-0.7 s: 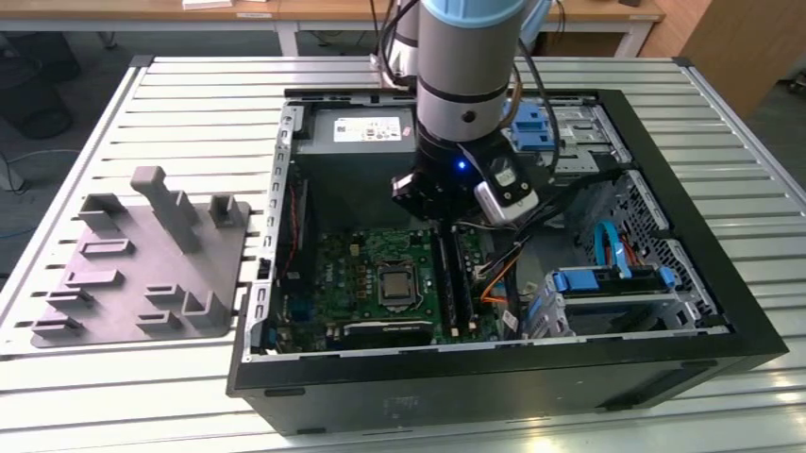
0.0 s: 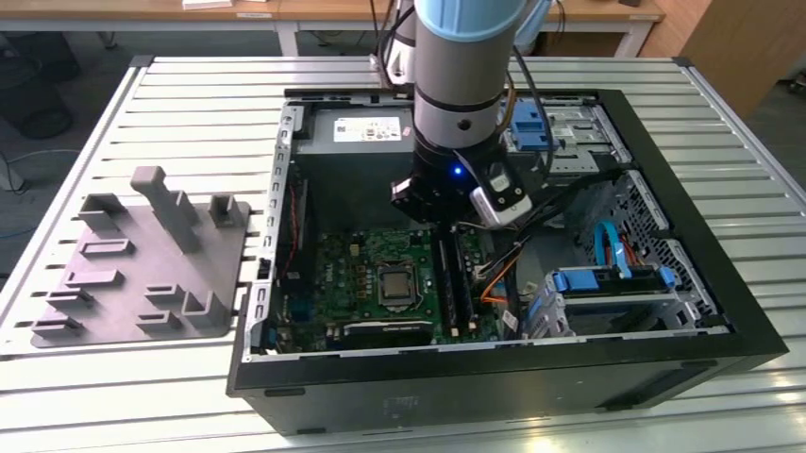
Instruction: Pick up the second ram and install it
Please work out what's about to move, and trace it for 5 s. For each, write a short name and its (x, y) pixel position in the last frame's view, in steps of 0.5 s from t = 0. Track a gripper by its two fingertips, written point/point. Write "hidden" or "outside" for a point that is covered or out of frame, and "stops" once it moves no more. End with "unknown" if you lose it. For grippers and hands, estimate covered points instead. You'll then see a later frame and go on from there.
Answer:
gripper: (447, 237)/(447, 237) (446, 240)/(446, 240) (447, 239)/(447, 239) (447, 239)/(447, 239) (448, 246)/(448, 246) (451, 260)/(451, 260) (453, 276)/(453, 276) (455, 289)/(455, 289) (455, 292)/(455, 292) (456, 290)/(456, 290) (454, 277)/(454, 277)

